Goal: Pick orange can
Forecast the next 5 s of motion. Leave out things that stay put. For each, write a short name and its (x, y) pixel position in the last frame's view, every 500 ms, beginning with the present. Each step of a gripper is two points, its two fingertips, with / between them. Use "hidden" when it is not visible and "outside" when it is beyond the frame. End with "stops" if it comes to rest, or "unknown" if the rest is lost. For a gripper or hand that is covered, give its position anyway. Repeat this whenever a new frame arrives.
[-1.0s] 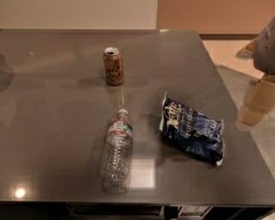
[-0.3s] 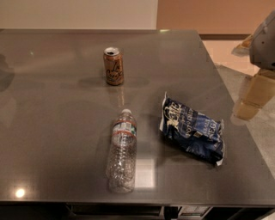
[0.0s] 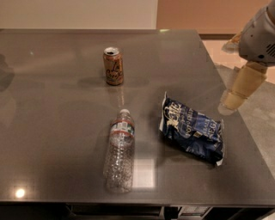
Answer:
robot gripper: (224, 110)/(224, 49) (201, 96)/(205, 43) (181, 87)/(188, 40) (162, 80)/(172, 38) (148, 77)/(159, 38) (137, 76)/(150, 39) (127, 75)/(143, 40) (119, 74)/(136, 42) (112, 73)/(129, 43) (108, 72)/(125, 43) (108, 67)/(113, 58)

